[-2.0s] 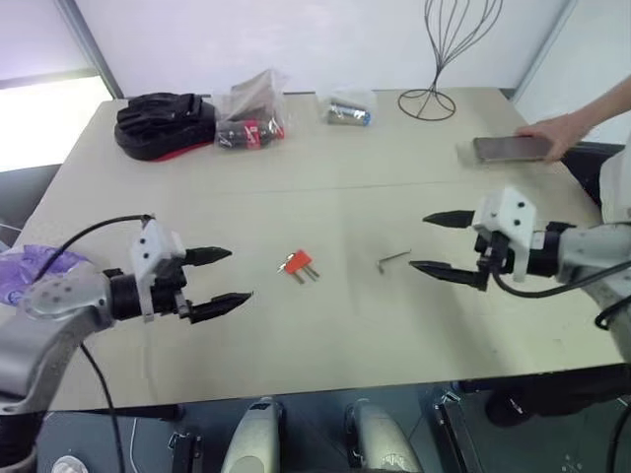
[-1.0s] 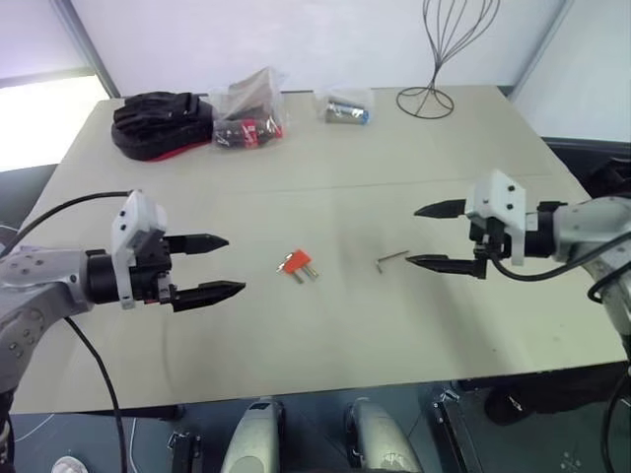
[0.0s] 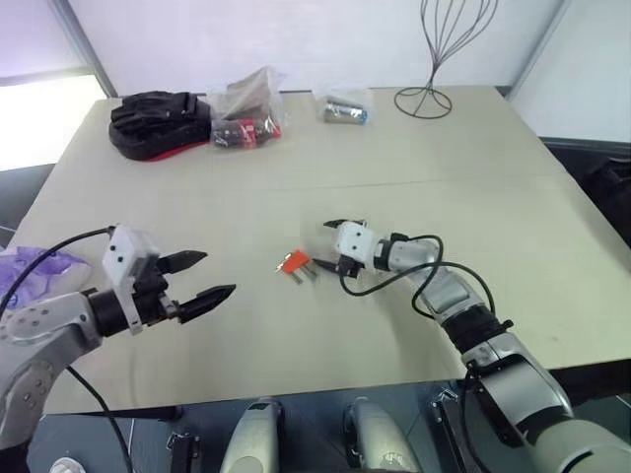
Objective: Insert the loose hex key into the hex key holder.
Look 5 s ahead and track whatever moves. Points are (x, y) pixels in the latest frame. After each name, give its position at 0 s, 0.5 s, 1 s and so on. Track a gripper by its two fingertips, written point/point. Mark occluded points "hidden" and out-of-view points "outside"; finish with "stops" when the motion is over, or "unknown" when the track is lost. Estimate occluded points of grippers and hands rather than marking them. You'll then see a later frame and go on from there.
orange hex key holder with keys: (297, 264) (287, 268) (278, 270) (277, 271) (270, 272) (271, 259) (281, 227) (287, 199) stops
left gripper: (208, 254)/(237, 286) (208, 249)/(237, 282) (208, 255)/(237, 287) (205, 256)/(236, 288) (206, 253)/(237, 286) (210, 247)/(241, 280) (241, 210)/(264, 243) (270, 183)/(287, 216) (279, 181)/(296, 216) (287, 192)/(293, 201) (289, 193)/(295, 202)
right gripper: (323, 224)/(312, 259) (308, 242)/(298, 279) (294, 245)/(285, 281) (291, 251)/(282, 285) (282, 259)/(275, 286) (283, 249)/(281, 265) (293, 214)/(295, 233) (299, 183)/(304, 205) (297, 181)/(302, 204) stops

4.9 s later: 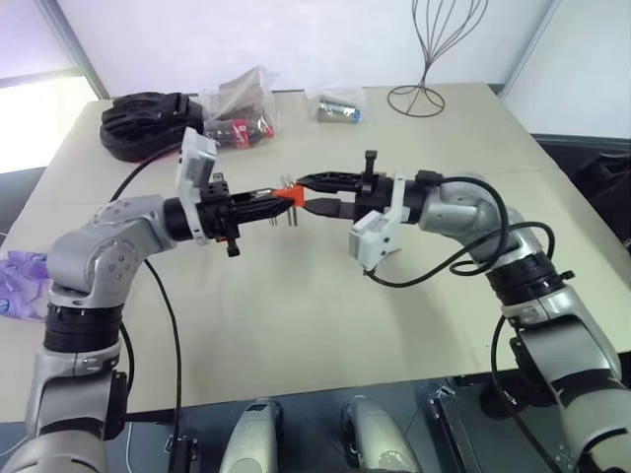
orange hex key holder with keys: (286, 198) (285, 199) (284, 206) (282, 208) (280, 210) (278, 204) (279, 184) (291, 171) (293, 166) (294, 162) (293, 160)
metal L-shaped hex key: (384, 257) (384, 257) (384, 257) (381, 256) (379, 255) (361, 180) (341, 130) (301, 116) stops
left gripper: (289, 193)/(295, 202) (288, 194)/(294, 202) (286, 201)/(292, 210) (285, 204)/(291, 212) (284, 207)/(290, 214) (281, 201)/(287, 208) (283, 183)/(288, 188) (294, 168)/(299, 174) (296, 164)/(301, 170) (296, 160)/(301, 166) (296, 158)/(301, 164)
right gripper: (296, 181)/(301, 204) (296, 169)/(302, 226) (365, 198)/(363, 244) (368, 222)/(366, 250) (371, 246)/(368, 255) (357, 175)/(355, 179) (340, 113)/(336, 117) (301, 101)/(297, 105) stops

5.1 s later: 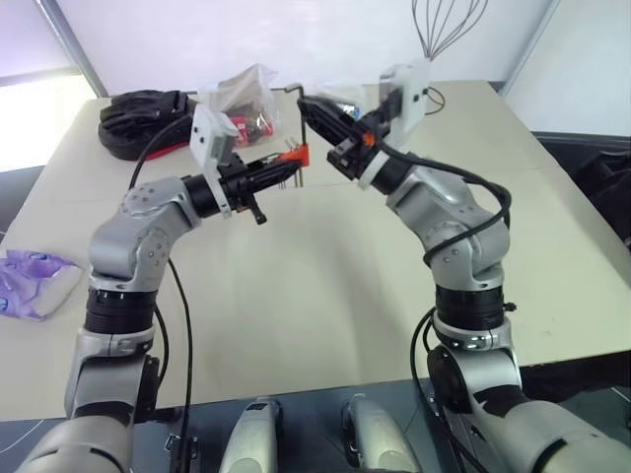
orange hex key holder with keys: (293, 160) (293, 158) (296, 154) (298, 151) (298, 149) (296, 145) (297, 149) (315, 190) (339, 242) (342, 269) (330, 276)
metal L-shaped hex key: (301, 111) (295, 113) (307, 99) (301, 90) (300, 93) (300, 99) (301, 118) (322, 176) (349, 243) (352, 272) (338, 270)
left gripper: (296, 158)/(301, 164) (297, 156)/(302, 162) (299, 152)/(304, 157) (301, 148)/(305, 154) (301, 146)/(306, 151) (299, 142)/(304, 147) (300, 145)/(305, 150) (317, 187)/(322, 192) (342, 238)/(347, 243) (346, 263)/(352, 269) (297, 242)/(318, 261)
right gripper: (302, 97)/(297, 101) (295, 99)/(290, 102) (306, 83)/(301, 88) (299, 74)/(294, 78) (299, 77)/(294, 82) (303, 82)/(295, 89) (315, 100)/(304, 112) (358, 157)/(343, 186) (395, 199)/(379, 243) (398, 200)/(377, 246) (394, 202)/(373, 250)

